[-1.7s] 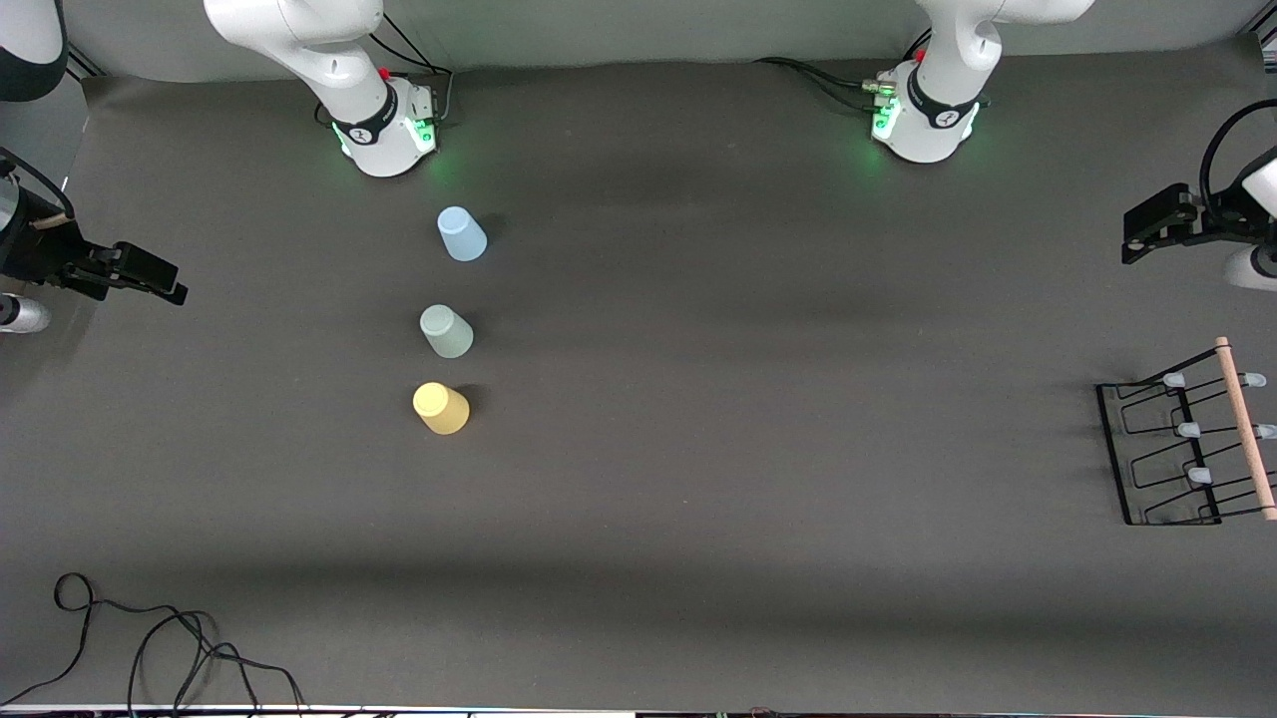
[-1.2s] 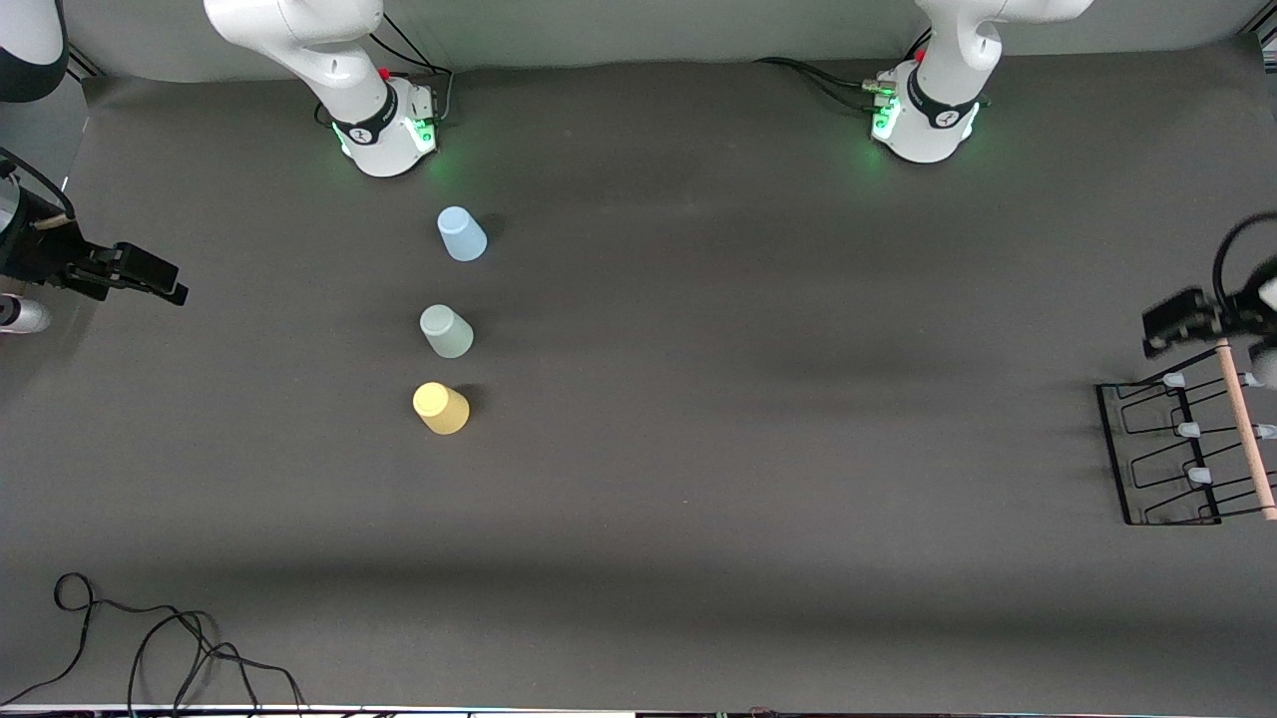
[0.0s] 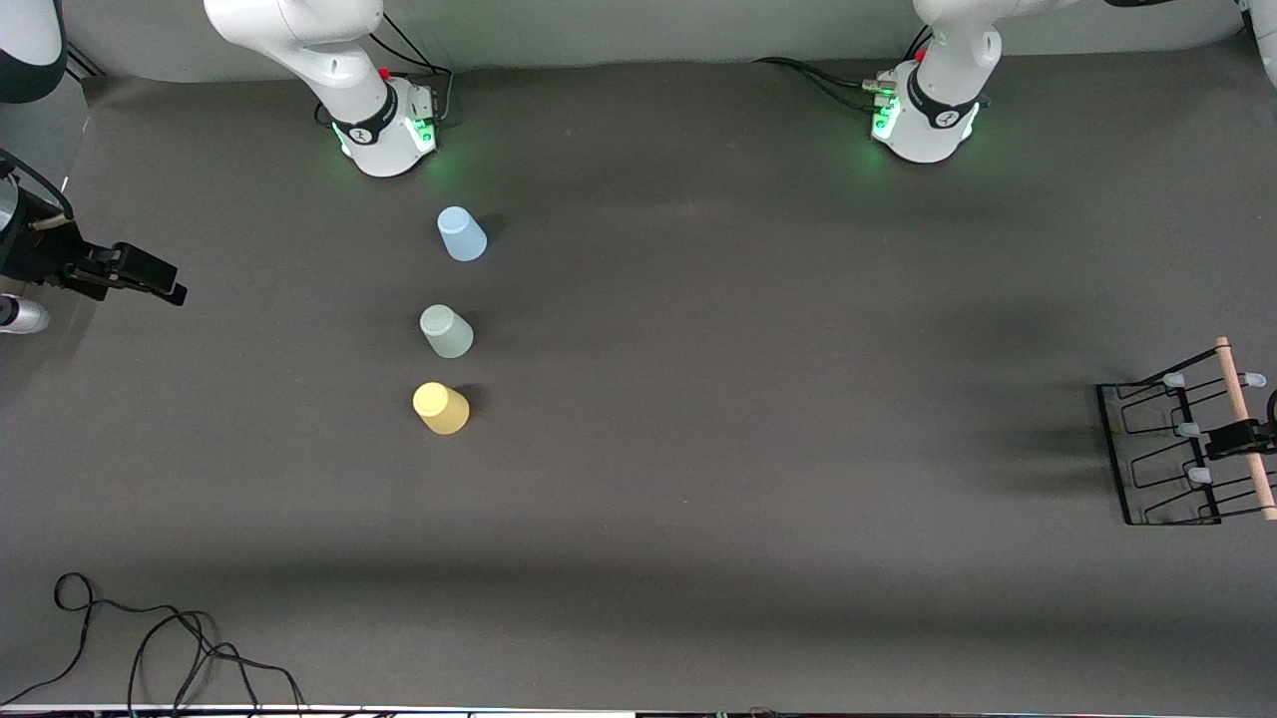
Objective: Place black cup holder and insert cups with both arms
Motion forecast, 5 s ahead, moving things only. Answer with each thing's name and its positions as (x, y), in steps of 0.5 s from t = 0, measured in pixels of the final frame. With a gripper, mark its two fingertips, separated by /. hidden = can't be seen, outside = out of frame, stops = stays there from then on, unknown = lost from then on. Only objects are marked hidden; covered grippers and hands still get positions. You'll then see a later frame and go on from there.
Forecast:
black wire cup holder with wooden handle: (1195, 439) (1195, 439) (1186, 444) (1102, 428) (1018, 412) (904, 396) (754, 381) (705, 373) (688, 371) stops
robot's left gripper: (1215, 452)/outside (1211, 440)/(1263, 440) (1227, 441)/(1238, 442) (1213, 460)/(1225, 460) (1085, 412)/(1098, 413) (896, 384)/(908, 386) (748, 359)/(760, 361) (700, 357)/(711, 358) (674, 357)/(685, 358) (672, 356)/(683, 356) (661, 358)/(691, 358)
robot's right gripper: (109, 293)/(181, 298) (107, 293)/(179, 298) (107, 293)/(178, 298) (107, 293)/(178, 298) (106, 293)/(178, 298) (105, 293)/(177, 298) (103, 293)/(175, 299) (107, 290)/(178, 296) (123, 289)/(192, 295) (264, 308)/(325, 318) (345, 303)/(398, 312)

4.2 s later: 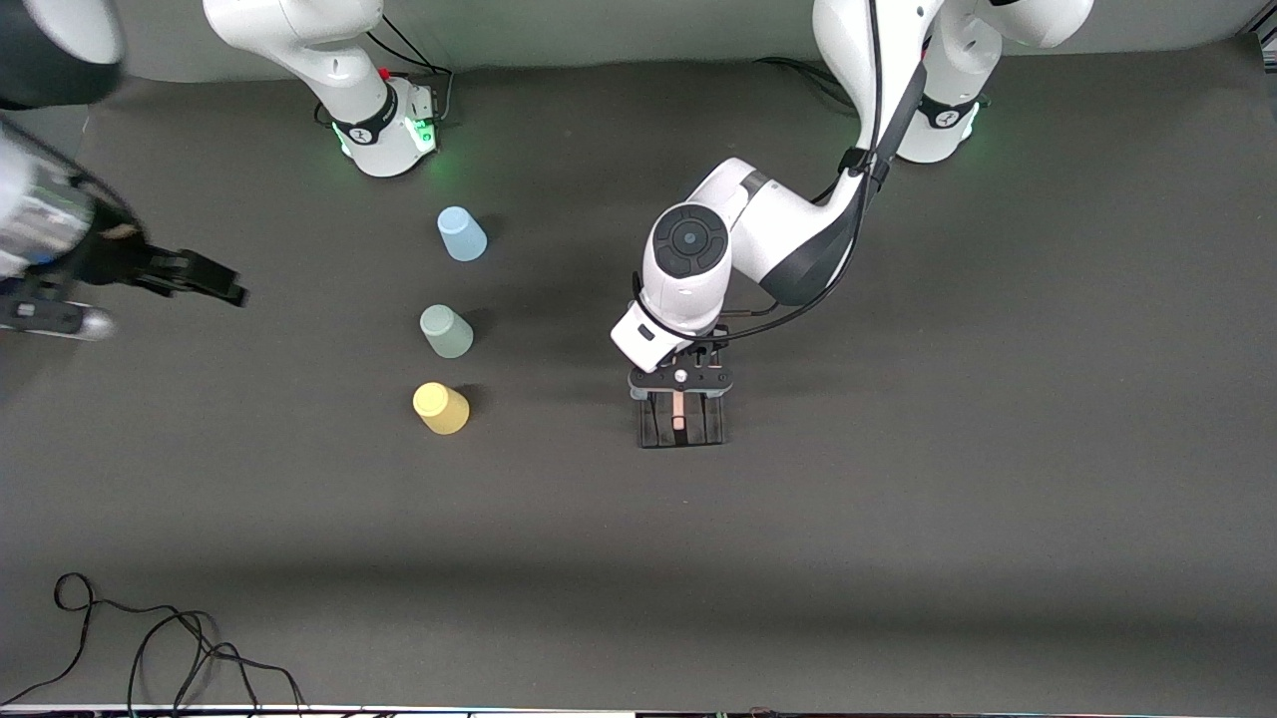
pale green cup: (445, 331) (445, 331) (445, 331) (444, 331) (437, 327) (437, 327) (437, 327) (432, 320) (449, 301) (571, 311) (639, 305)
robot's left gripper: (671, 354)/(681, 355) (672, 356)/(682, 356) (650, 360)/(702, 360) (712, 387)/(783, 383) (950, 390)/(1032, 396) (1095, 379)/(1182, 387) (1147, 324)/(1236, 330) (1127, 293)/(1216, 302) (1121, 289)/(1210, 304) (1116, 301)/(1204, 315) (1121, 304)/(1211, 318)
robot's right gripper: (174, 291)/(239, 299) (307, 306)/(364, 315) (381, 303)/(430, 312) (397, 321)/(441, 330) (405, 328)/(447, 340) (401, 316)/(446, 328) (408, 315)/(447, 325) (407, 308)/(438, 316) (408, 283)/(445, 293) (547, 294)/(583, 312) (618, 285)/(652, 305)

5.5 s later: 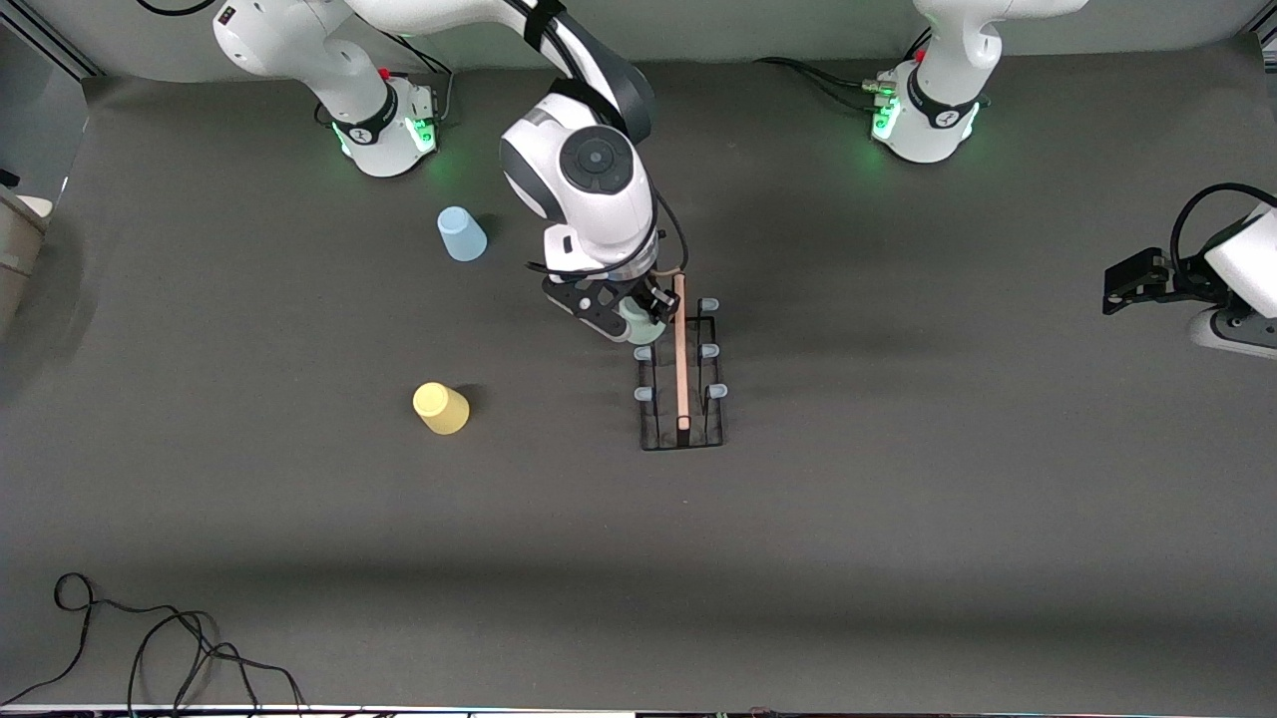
yellow cup: (441, 409) (441, 409) (441, 409) (441, 409) (441, 409) (441, 409) (441, 409) (437, 404) (469, 392) (566, 398) (621, 409)
robot's left gripper: (1110, 307)/(1198, 322) (1110, 308)/(1198, 324) (1105, 311)/(1195, 328) (1098, 318)/(1186, 335) (1098, 324)/(1186, 338) (1101, 331)/(1190, 344) (1098, 339)/(1185, 352) (1103, 340)/(1190, 352) (1107, 347)/(1196, 358) (1104, 348)/(1192, 360) (1096, 347)/(1183, 354)
robot's right gripper: (621, 298)/(654, 319) (618, 301)/(655, 325) (592, 302)/(642, 332) (460, 325)/(520, 345) (383, 379)/(439, 388) (396, 391)/(447, 398) (409, 397)/(455, 404) (414, 394)/(449, 399) (445, 375)/(482, 386) (554, 378)/(589, 399) (604, 387)/(636, 411)

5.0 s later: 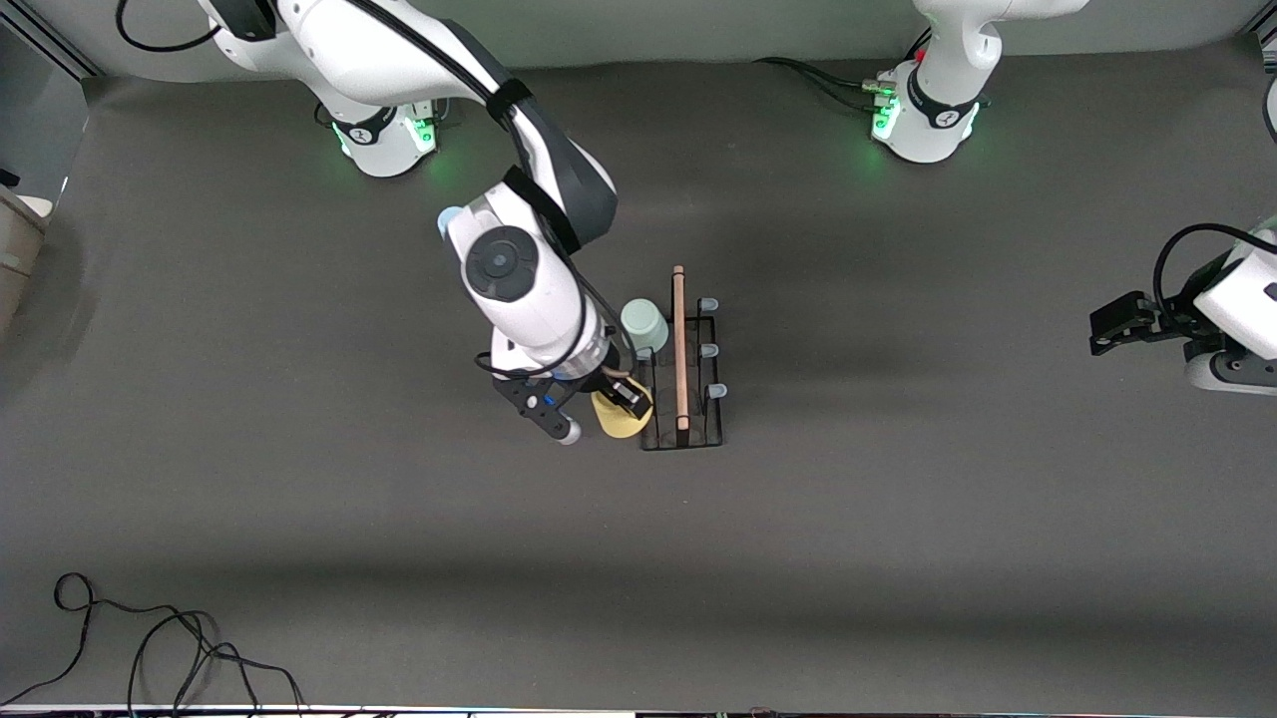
robot's right gripper: (604, 387)/(636, 411) (620, 388)/(651, 411) (618, 391)/(655, 418) (553, 370)/(602, 403) (330, 300)/(395, 321) (130, 264)/(196, 270) (68, 304)/(134, 310) (102, 318)/(172, 319) (100, 316)/(170, 318) stops

